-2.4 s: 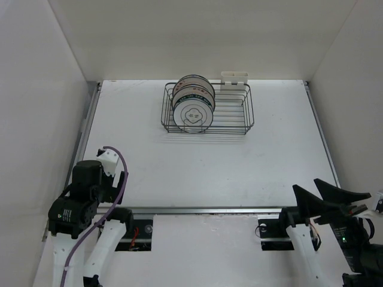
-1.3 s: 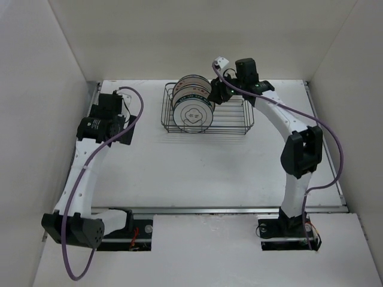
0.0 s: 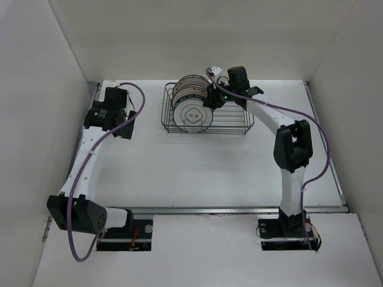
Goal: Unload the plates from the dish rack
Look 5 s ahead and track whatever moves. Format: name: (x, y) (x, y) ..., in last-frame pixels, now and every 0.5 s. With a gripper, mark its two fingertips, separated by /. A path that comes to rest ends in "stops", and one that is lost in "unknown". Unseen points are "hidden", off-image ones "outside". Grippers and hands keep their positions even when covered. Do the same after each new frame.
white plate with black flower outline: (193, 116) (197, 110) (207, 93) (215, 165) (207, 169) stops
robot's left gripper: (96, 128)/(121, 134) (97, 127)/(123, 133) (118, 105)/(141, 114) (169, 98)/(182, 108) (176, 95)/(185, 103) (176, 95)/(183, 101) (174, 94)/(186, 103) (170, 89)/(185, 99) (180, 100)/(190, 108) (179, 96)/(189, 106) (180, 103)/(185, 108)
robot's right gripper: (204, 104)/(205, 103) (207, 99)/(207, 98) (224, 83)/(224, 83) (231, 154)/(231, 154) (227, 160)/(230, 161) stops

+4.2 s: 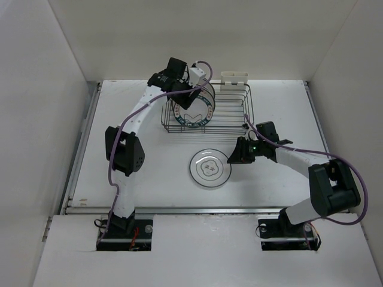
green-rimmed plate: (193, 111) (194, 111) (195, 110) (194, 104) (194, 100) (203, 131) (215, 162) (214, 166) (214, 169) stops
robot's left gripper: (179, 97)/(189, 106) (181, 99)/(189, 107) (180, 104)/(181, 106) (180, 101)/(181, 103) (175, 89)/(177, 90) (187, 141)/(188, 142) (201, 155)/(202, 156) (195, 156)/(200, 162) (194, 158)/(201, 167) (183, 130)/(194, 142) (121, 108)/(141, 113)
robot's right gripper: (227, 161)/(230, 162) (227, 160)/(230, 160) (228, 161)/(231, 161) (228, 159)/(231, 159) (232, 150)/(234, 150) (257, 139)/(261, 141) (264, 145)/(268, 147) (262, 145)/(267, 147) (262, 146)/(267, 148) (248, 125)/(259, 127) (211, 91)/(221, 88)

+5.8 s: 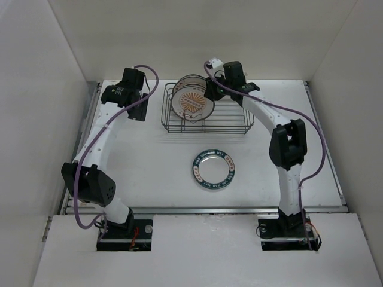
large orange sunburst plate: (193, 103) (186, 108) (176, 139) (166, 179) (162, 172) (160, 167) stops
small orange sunburst plate: (194, 100) (194, 100) (194, 100) (194, 100) (194, 100) (194, 100) (194, 100) (194, 100) (192, 99) (196, 85) (201, 114)
robot's left gripper: (115, 114)/(135, 118) (116, 114)/(136, 118) (83, 112)/(106, 110) (86, 116)/(109, 114) (86, 116)/(109, 114) (86, 115)/(109, 114) (96, 115)/(118, 115) (108, 114)/(129, 116) (112, 116)/(132, 119) (114, 117)/(134, 119) (129, 92)/(149, 97)
robot's right gripper: (205, 95)/(207, 94) (220, 65)/(220, 65) (180, 127)/(180, 127) (171, 159)/(171, 159) (165, 149)/(166, 148) (167, 140)/(177, 133) (202, 79)/(213, 75) (203, 88)/(209, 85) (203, 96)/(206, 95) (207, 88)/(209, 87) (217, 85)/(217, 85)

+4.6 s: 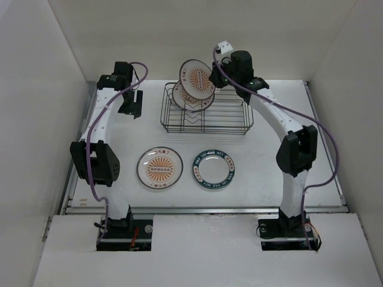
small orange sunburst plate: (197, 80) (202, 125) (212, 169) (215, 166) (218, 167) (217, 167) (216, 168) (212, 170) stops
large orange sunburst plate: (193, 94) (193, 94) (193, 94) (193, 94) (193, 94) (193, 94) (193, 94) (193, 94) (193, 94) (194, 92) (185, 84)
robot's left gripper: (114, 115)/(135, 117) (141, 87)/(160, 92) (162, 84)/(179, 90) (167, 82)/(183, 89) (167, 81)/(182, 89) (168, 83)/(184, 92) (169, 83)/(184, 92) (168, 83)/(184, 92) (178, 87)/(183, 90) (177, 85)/(180, 87) (173, 77)/(174, 78)
robot's right gripper: (210, 77)/(211, 77) (215, 118)/(215, 118) (224, 160)/(224, 160) (226, 161)/(229, 162) (230, 158)/(241, 159) (230, 157)/(234, 157) (225, 157)/(229, 157) (219, 157)/(227, 157) (221, 160)/(230, 159) (220, 158)/(229, 157) (221, 154)/(230, 154)

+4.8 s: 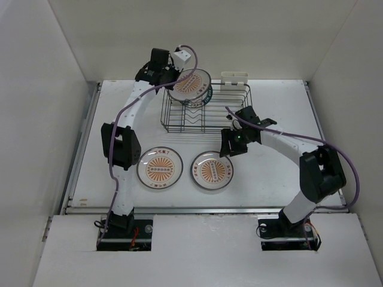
large orange sunburst plate: (189, 85) (178, 82) (163, 130) (157, 163) (157, 170) (159, 168) stops
green-rimmed plate: (194, 91) (194, 91) (194, 91) (194, 91) (194, 91) (194, 91) (194, 91) (190, 88) (193, 80) (206, 67) (216, 104)
wire dish rack with cutlery holder: (207, 108) (207, 108) (207, 108) (207, 108) (207, 108) (207, 108) (207, 108) (202, 111) (199, 114) stops
robot's left gripper: (174, 81)/(176, 83) (164, 78)/(166, 79) (144, 120)/(145, 121) (143, 155)/(144, 155) (141, 154)/(149, 159) (134, 140)/(145, 146) (121, 133)/(135, 137) (117, 133)/(131, 137) (119, 130)/(134, 134) (142, 94)/(157, 99) (157, 108)/(160, 109)
robot's right gripper: (220, 156)/(229, 156) (221, 153)/(230, 152) (220, 152)/(229, 152) (219, 154)/(228, 153) (219, 152)/(228, 152) (207, 106)/(217, 104) (200, 82)/(212, 79) (201, 83)/(203, 82) (204, 76)/(204, 76) (217, 63)/(217, 63) (236, 96)/(236, 96)

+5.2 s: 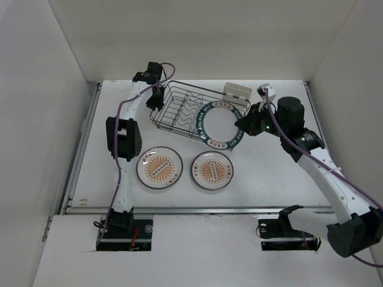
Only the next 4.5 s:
green-rimmed plate: (220, 126) (214, 161) (212, 166) (213, 169) (215, 170) (216, 170) stops
robot's left gripper: (156, 110)/(159, 110) (153, 119)/(156, 118) (153, 119)/(157, 118) (151, 120)/(158, 117) (153, 122)/(159, 119) (154, 125)/(161, 122) (151, 119)/(159, 117) (88, 97)/(106, 91) (72, 133)/(96, 126) (74, 139)/(98, 132)
robot's right gripper: (236, 122)/(236, 122) (229, 157)/(229, 157) (226, 165)/(226, 165) (225, 166)/(228, 167) (224, 167)/(233, 169) (225, 166)/(238, 168) (232, 163)/(250, 166) (268, 135)/(289, 142) (292, 142)/(311, 151) (288, 151)/(304, 161)

